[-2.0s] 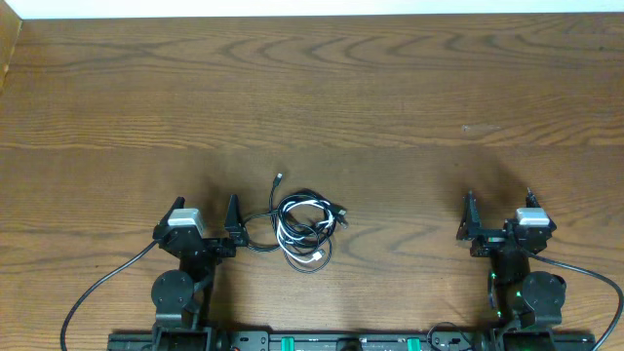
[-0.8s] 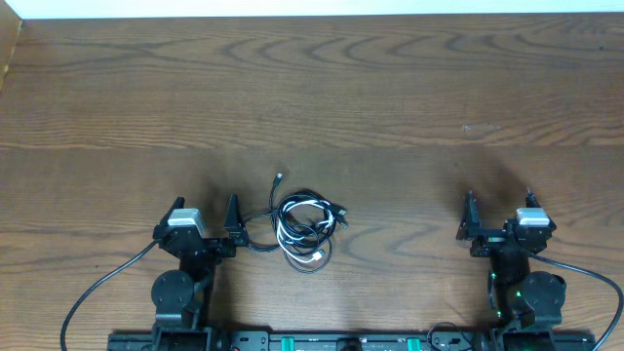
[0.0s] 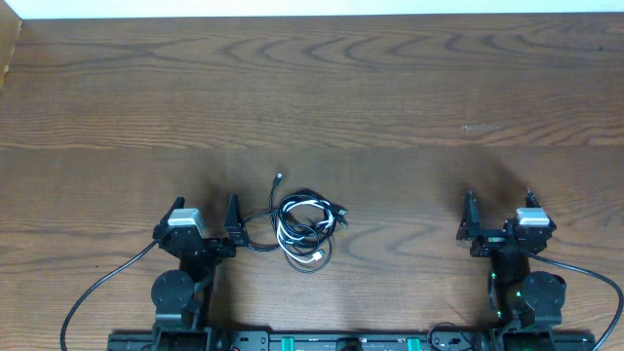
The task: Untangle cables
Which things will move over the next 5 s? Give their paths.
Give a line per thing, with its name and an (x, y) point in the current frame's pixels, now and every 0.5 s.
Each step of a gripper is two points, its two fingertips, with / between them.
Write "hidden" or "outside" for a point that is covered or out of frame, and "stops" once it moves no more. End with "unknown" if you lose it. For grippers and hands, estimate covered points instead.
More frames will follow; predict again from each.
robot's left gripper: (184, 197)/(234, 197) (184, 197)/(234, 197) (184, 197)/(234, 197) (184, 197)/(234, 196) (188, 201)/(237, 199) (193, 190)/(242, 189) (195, 188)/(244, 187) (191, 184)/(241, 187) (193, 198)/(243, 200) (193, 190)/(243, 192) (220, 206)/(267, 214)

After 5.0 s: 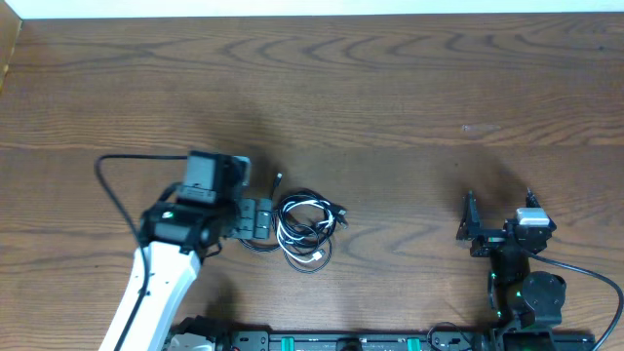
black cable: (297, 223) (297, 223) (297, 223) (299, 225) (300, 227) (301, 229) (306, 217) (316, 171) (322, 152) (329, 135) (336, 134)
white cable: (303, 229) (303, 229) (303, 229) (304, 230) (305, 231) (307, 232) (312, 225) (333, 175) (341, 163) (347, 150) (355, 141)
robot's left gripper: (220, 206)/(267, 214) (240, 202)/(286, 212) (252, 217)/(289, 214) (262, 223)/(299, 218) (274, 229)/(304, 223) (283, 225)/(294, 223) (296, 207)/(298, 207) (310, 161)/(312, 162) (317, 142)/(319, 143) (327, 129)/(328, 130) (327, 125)/(328, 126)
robot's right gripper: (469, 195)/(524, 196) (469, 195)/(524, 196) (469, 195)/(524, 196) (469, 195)/(524, 196) (469, 195)/(524, 196) (469, 195)/(524, 196) (469, 195)/(524, 196) (470, 195)/(525, 196) (466, 194)/(521, 192) (454, 194)/(507, 186) (415, 170)/(455, 146)

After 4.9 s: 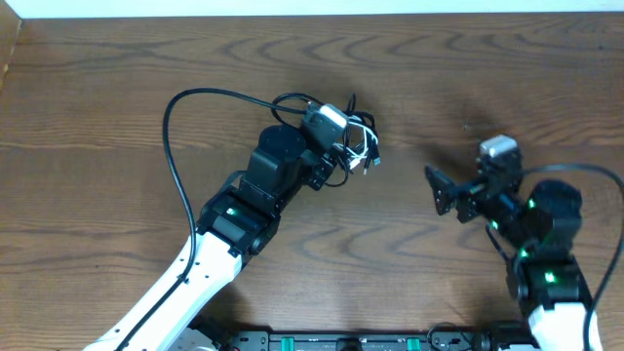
black cable: (335, 134) (336, 135) (347, 139) (352, 140) (355, 140) (349, 137) (331, 128) (304, 114) (265, 98) (323, 132) (349, 170)
white cable: (355, 141) (355, 140) (366, 144) (371, 145) (374, 145) (369, 143) (354, 136) (326, 129) (270, 111) (329, 164) (341, 189)
robot's left gripper: (329, 125)/(330, 127) (327, 126)/(329, 127) (342, 133)/(344, 134) (339, 126)/(341, 127) (350, 133)/(352, 134) (343, 121)/(345, 122) (310, 107)/(312, 107) (283, 99)/(285, 99) (246, 95)/(248, 95) (312, 125)/(314, 126) (339, 148)/(341, 149)
robot's right gripper: (427, 169)/(473, 149) (397, 164)/(422, 135) (380, 157)/(400, 139) (381, 155)/(393, 144) (382, 150)/(388, 145) (383, 147)/(385, 146) (379, 150)/(379, 150) (382, 153)/(382, 153) (390, 155)/(406, 144) (386, 159)/(406, 139) (382, 180)/(392, 154)

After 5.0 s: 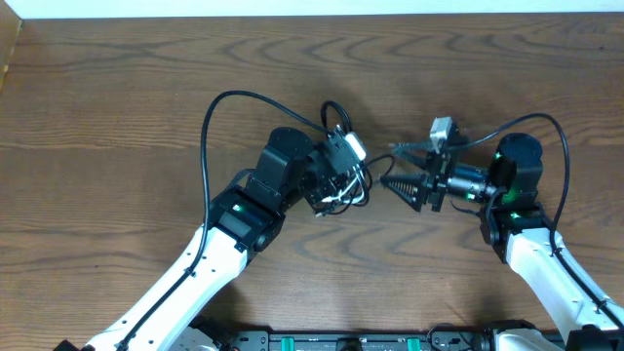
black cable: (349, 170) (351, 173) (355, 173) (358, 171) (359, 168) (365, 166) (372, 165) (388, 169) (398, 182) (398, 174) (411, 152)
white cable: (341, 189) (347, 193) (351, 192) (347, 192) (340, 195) (343, 188) (348, 178) (368, 180) (380, 189) (382, 182) (400, 158)
robot's left gripper: (339, 148)/(341, 149) (345, 156)/(346, 158) (349, 149)/(350, 151) (346, 151)/(347, 153) (327, 155)/(328, 157) (305, 150)/(306, 151) (309, 139)/(310, 141) (353, 149)/(354, 151) (371, 156)/(372, 158) (372, 152)/(373, 154) (354, 113)/(376, 162)
robot's right gripper: (382, 180)/(392, 154) (385, 180)/(385, 180) (385, 182)/(385, 181) (394, 160)/(394, 160) (430, 138)/(430, 138) (499, 130)/(499, 130) (512, 134)/(515, 134) (448, 154)/(454, 137) (397, 184)/(399, 155) (382, 178)/(382, 178) (414, 156)/(414, 156)

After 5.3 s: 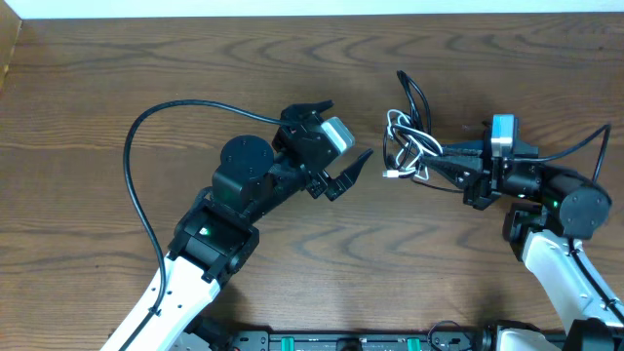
black cable: (418, 138) (417, 144) (402, 157) (391, 165) (387, 166) (383, 167) (381, 168) (377, 168) (376, 153) (375, 143) (374, 140)
white cable: (410, 144) (411, 155) (395, 169) (383, 178) (379, 180) (375, 181) (376, 183) (382, 187) (380, 164) (379, 149) (379, 147)
robot's left gripper: (336, 104)/(371, 151) (357, 123)/(378, 180) (371, 149)/(368, 209) (340, 130)/(342, 188) (359, 147)/(352, 204) (369, 147)/(363, 204) (368, 155)/(365, 191) (367, 168)/(367, 171) (360, 152)/(360, 155) (357, 138)/(357, 141) (360, 138)/(361, 141)
robot's right gripper: (423, 156)/(423, 156) (425, 154)/(425, 154) (404, 170)/(404, 169) (395, 178)/(395, 178) (391, 178)/(391, 177) (388, 180)/(388, 180) (388, 181)/(388, 181) (390, 178)/(389, 178) (420, 157)/(419, 144) (417, 149)/(417, 145) (401, 147)/(402, 143)

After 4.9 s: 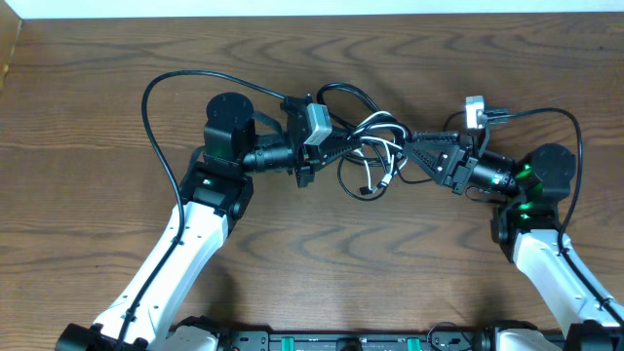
black cable: (374, 141) (374, 137) (374, 134) (345, 113) (341, 109) (363, 127) (364, 132) (361, 129) (358, 127) (362, 128) (368, 131)
white cable: (379, 147) (375, 144) (370, 137) (339, 110) (334, 105) (358, 128) (364, 136) (361, 134) (358, 131) (360, 133) (365, 136)
robot's left gripper: (360, 139)/(361, 141) (360, 136)/(361, 138) (351, 114)/(352, 116) (318, 94)/(320, 95) (308, 92)/(309, 93) (342, 122)/(343, 124) (341, 114)/(342, 116) (330, 101)/(331, 102) (336, 116)/(337, 117) (349, 123)/(350, 125) (349, 122)/(350, 123)
robot's right gripper: (405, 146)/(406, 141) (391, 152)/(391, 151) (391, 149)/(391, 149) (391, 148)/(391, 148) (389, 152)/(393, 145) (404, 128)/(414, 123) (388, 145)/(396, 139) (386, 150)/(393, 143) (395, 142)/(404, 134) (393, 140)/(401, 133) (386, 146)/(393, 140)

